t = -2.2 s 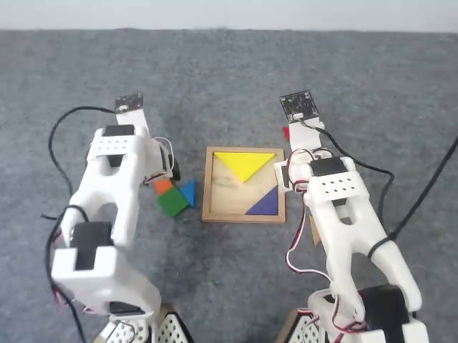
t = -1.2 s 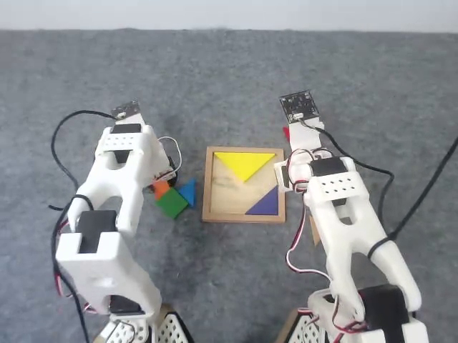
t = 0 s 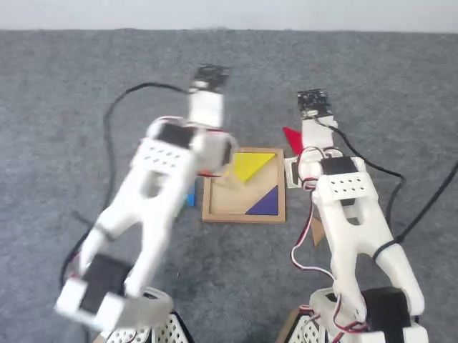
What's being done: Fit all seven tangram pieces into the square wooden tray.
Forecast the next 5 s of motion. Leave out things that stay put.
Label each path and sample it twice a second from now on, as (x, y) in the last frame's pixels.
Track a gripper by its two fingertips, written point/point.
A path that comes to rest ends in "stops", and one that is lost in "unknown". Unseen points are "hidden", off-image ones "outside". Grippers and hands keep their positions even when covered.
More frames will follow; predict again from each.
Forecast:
orange parallelogram: (210, 162) (260, 166) (266, 171) (270, 174) stops
left gripper: (201, 161)/(218, 163) (252, 165)/(270, 166) (257, 170)/(275, 171) (260, 171)/(280, 171) (227, 139)/(250, 136) (180, 131)/(205, 124) (169, 136)/(193, 128) (158, 142)/(181, 133) (153, 144)/(176, 135) stops
right gripper: (307, 172)/(318, 171) (326, 167)/(336, 167) (326, 167)/(336, 167) (326, 167)/(336, 167) (326, 167)/(336, 167) (286, 180)/(296, 177) (282, 181)/(292, 177) (278, 181)/(288, 177) (275, 179)/(284, 174) stops

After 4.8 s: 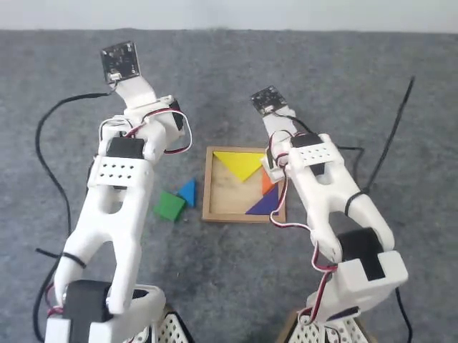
large red triangle: (304, 149) (304, 149) (304, 149) (304, 149) (304, 149) (304, 149) (307, 147) (312, 146) (316, 146) (319, 146) (321, 146)
right gripper: (280, 176)/(289, 171) (281, 176)/(290, 172) (273, 177)/(282, 172) (262, 179)/(271, 172) (299, 171)/(310, 164) (297, 151)/(317, 138) (300, 150)/(320, 137) (304, 151)/(324, 137) (307, 152)/(328, 138) (309, 153)/(330, 140) (311, 154)/(331, 141)

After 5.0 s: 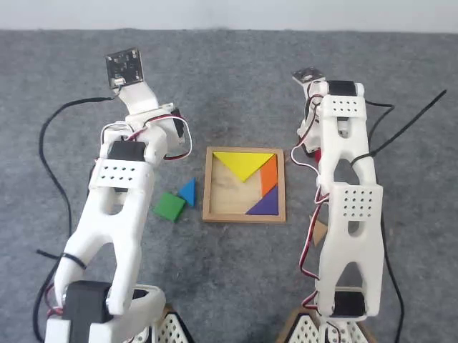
large red triangle: (321, 146) (321, 146) (321, 146) (321, 146) (321, 146) (316, 148) (287, 161) (258, 174) (226, 182) (221, 185) (221, 186)
left gripper: (155, 149)/(177, 141) (155, 149)/(177, 141) (155, 149)/(177, 141) (155, 149)/(177, 141) (155, 149)/(177, 141) (153, 150)/(176, 141) (144, 150)/(167, 141) (136, 151)/(158, 141) (109, 151)/(130, 143) (100, 147)/(118, 143) (99, 146)/(117, 141)
right gripper: (311, 154)/(331, 141) (311, 154)/(330, 139) (311, 154)/(330, 139) (311, 154)/(330, 139) (311, 154)/(330, 139) (305, 155)/(326, 142) (274, 164)/(297, 154) (244, 173)/(269, 167) (214, 182)/(239, 179) (210, 185)/(235, 181) (208, 186)/(234, 181)

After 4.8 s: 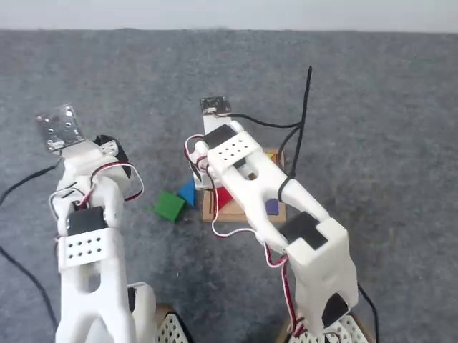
left gripper: (99, 146)/(117, 141) (99, 146)/(117, 141) (99, 146)/(117, 141) (99, 146)/(117, 141) (103, 150)/(121, 146) (122, 169)/(143, 166) (140, 189)/(165, 186) (168, 186)/(192, 184) (174, 189)/(196, 186) (176, 191)/(200, 186) (179, 191)/(200, 187)
right gripper: (210, 185)/(236, 181) (206, 187)/(232, 180) (213, 192)/(233, 181) (228, 219)/(241, 209) (226, 207)/(237, 198) (260, 196)/(271, 189) (294, 185)/(304, 181) stops

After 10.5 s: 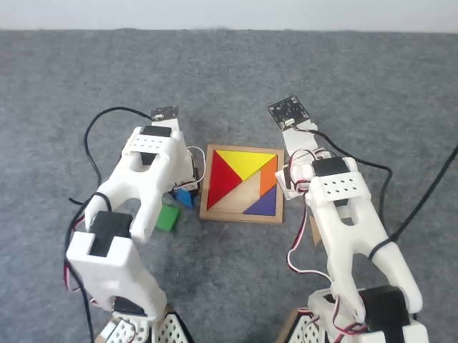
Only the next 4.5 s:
small blue triangle: (185, 197) (185, 197) (182, 197) (180, 197) (180, 198) (179, 197) (175, 198) (203, 182) hidden (260, 184)
left gripper: (174, 195)/(195, 191) (174, 195)/(195, 191) (168, 192)/(189, 187) (162, 191)/(184, 186) (166, 198)/(188, 194) (170, 195)/(188, 191) (170, 197)/(182, 194) (198, 182)/(209, 180) (255, 180)/(265, 180) (255, 182)/(266, 182)
right gripper: (298, 181)/(308, 177) (298, 181)/(308, 177) (298, 181)/(308, 177) (298, 181)/(308, 177) (298, 181)/(308, 177) (298, 181)/(308, 177) (298, 181)/(308, 177) (306, 179)/(316, 175) (327, 173)/(338, 171) (327, 173)/(338, 171)

